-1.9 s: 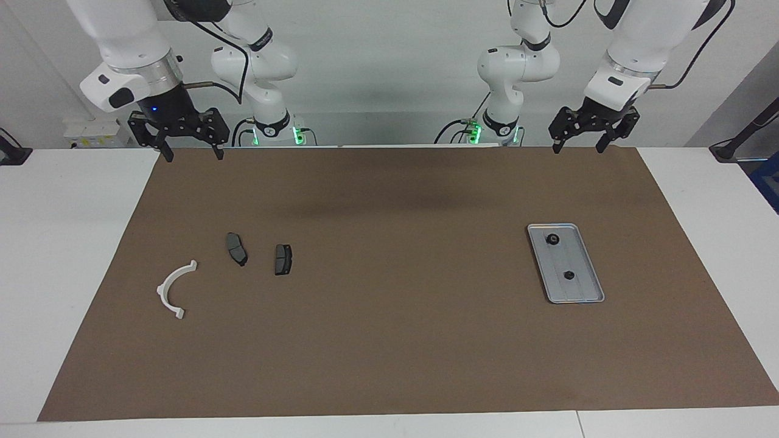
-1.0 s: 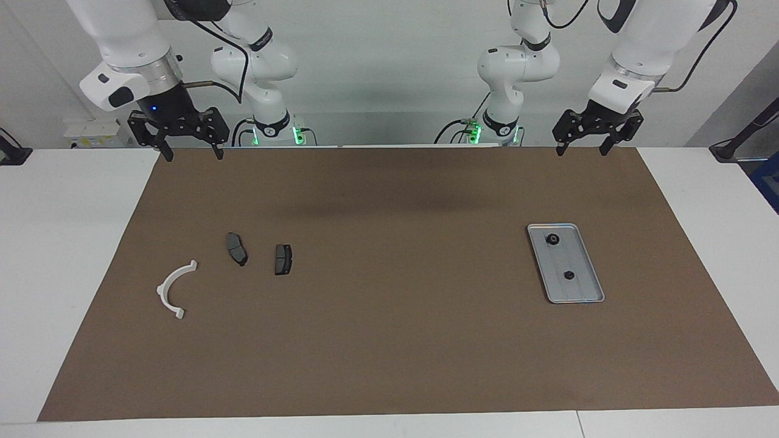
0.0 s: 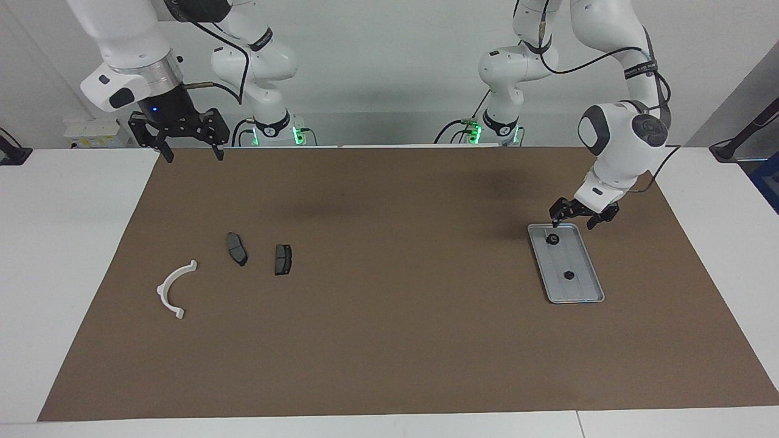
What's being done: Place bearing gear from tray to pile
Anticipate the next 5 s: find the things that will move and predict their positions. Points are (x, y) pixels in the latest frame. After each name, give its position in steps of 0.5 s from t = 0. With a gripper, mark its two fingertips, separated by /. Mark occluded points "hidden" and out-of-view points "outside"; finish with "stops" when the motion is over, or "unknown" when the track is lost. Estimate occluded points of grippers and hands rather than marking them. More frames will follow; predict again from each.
larger black bearing gear: (553, 238) (553, 238) (553, 238) (553, 238) (553, 238) (553, 238) (553, 238) (552, 239) (543, 239) (478, 237) (433, 244)
robot's left gripper: (557, 226)/(589, 227) (550, 228)/(581, 229) (547, 231)/(578, 232) (542, 237)/(573, 237) (546, 239)/(567, 239) (548, 239)/(564, 240) (548, 240)/(564, 240) (548, 241)/(561, 241) (545, 242)/(557, 241) (453, 237)/(464, 233) (410, 249)/(420, 244)
robot's right gripper: (172, 160)/(219, 158) (180, 185)/(225, 184) (192, 210)/(234, 212) (207, 236)/(246, 239) (216, 246)/(253, 250) (219, 246)/(257, 250) (219, 248)/(257, 251) (218, 248)/(256, 251) (216, 249)/(254, 252) (202, 250)/(240, 253) (199, 250)/(238, 253)

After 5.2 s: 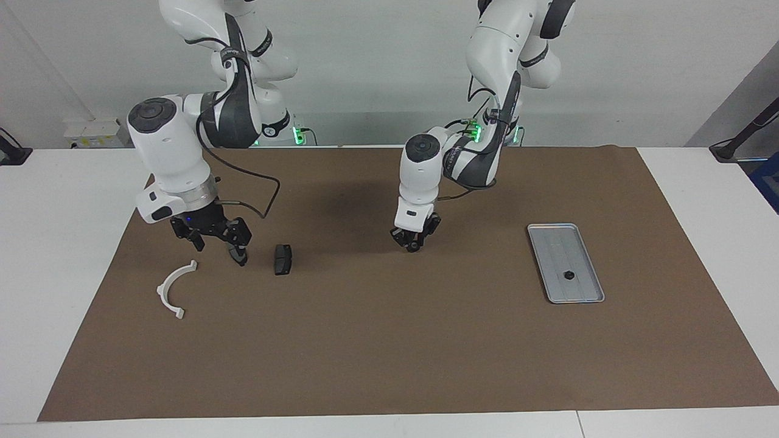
robot's left gripper: (409, 251)/(419, 246) (408, 253)/(422, 247) (436, 269)/(465, 257) (530, 263)/(564, 259) (550, 260)/(583, 258) (556, 268)/(588, 267) (559, 276)/(588, 275) (566, 278)/(574, 278) (572, 270)/(581, 270) (577, 264)/(586, 263) (568, 269)/(576, 269)
robot's right gripper: (203, 249)/(241, 254) (209, 249)/(246, 253) (210, 248)/(247, 253) (238, 244)/(273, 252) (304, 235)/(336, 247) (360, 227)/(389, 240) (385, 227)/(416, 241) (401, 242)/(430, 257) (406, 238)/(435, 253) (402, 235)/(430, 249) (399, 234)/(427, 247)

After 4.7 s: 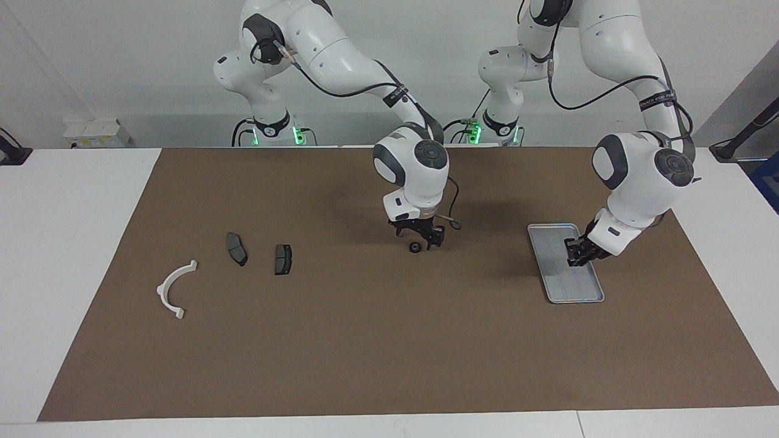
larger black bearing gear: (415, 247) (415, 247) (415, 247) (415, 247) (415, 247) (405, 244) (313, 253) (233, 283) (218, 307) (221, 315) (222, 316)
smaller black bearing gear: (573, 263) (567, 268) (568, 269) (568, 269) (562, 270) (540, 270) (455, 255) (398, 233) stops
robot's left gripper: (573, 264)/(581, 264) (567, 269)/(575, 269) (568, 270)/(576, 270) (568, 271)/(576, 271) (563, 271)/(571, 271) (538, 272)/(546, 271) (455, 260)/(463, 258) (390, 233)/(398, 231) (390, 235)/(397, 232) (400, 247)/(429, 237) (529, 200)/(567, 193)
robot's right gripper: (400, 235)/(428, 248) (401, 236)/(430, 249) (404, 240)/(430, 251) (404, 244)/(424, 253) (409, 246)/(420, 251) (400, 242)/(411, 247) (309, 249)/(324, 252) (219, 281)/(234, 281) (211, 307)/(225, 307) (214, 317)/(228, 317) (211, 317)/(233, 317)

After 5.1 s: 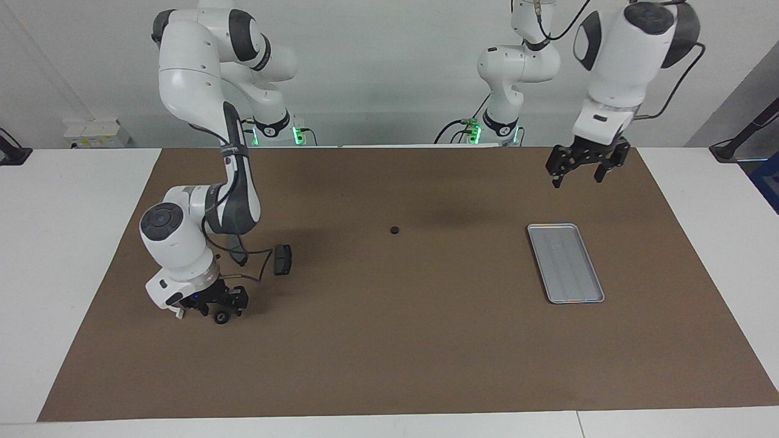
smaller black bearing gear: (394, 230) (394, 230) (394, 230) (394, 230) (394, 230) (394, 230) (394, 230) (394, 230) (397, 231) (380, 236) (295, 267)
robot's left gripper: (554, 188)/(592, 182) (589, 147)/(629, 143) (587, 151)/(627, 147) (585, 150)/(625, 147) (576, 150)/(617, 148) stops
robot's right gripper: (209, 315)/(237, 315) (254, 262)/(292, 268) (352, 221)/(383, 235) (379, 221)/(408, 233) (381, 233)/(408, 245) (383, 231)/(410, 242) (389, 233)/(406, 241) (392, 234)/(403, 239) (393, 233)/(400, 236) (349, 242)/(358, 245) (264, 281)/(273, 283)

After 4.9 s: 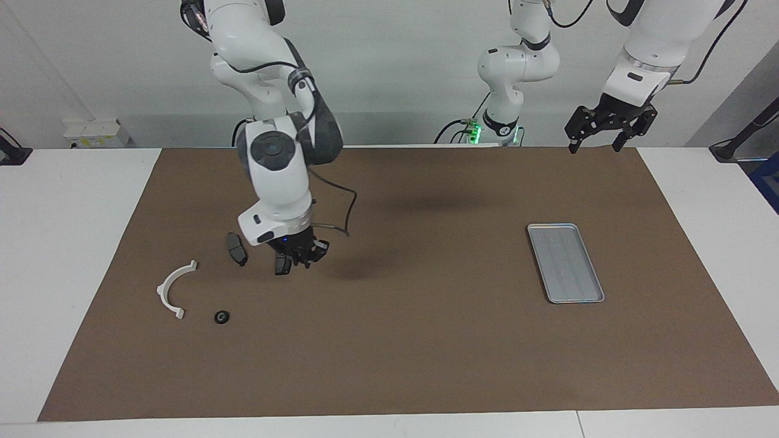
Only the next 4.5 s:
smaller black bearing gear: (302, 263) (251, 299) (255, 310) stops
robot's right gripper: (270, 278)/(279, 279) (247, 303)/(256, 304) (250, 313)/(258, 314) (239, 311)/(266, 314) (226, 308)/(262, 313) (209, 288)/(248, 291) (186, 185)/(229, 187) (179, 131)/(223, 131) stops

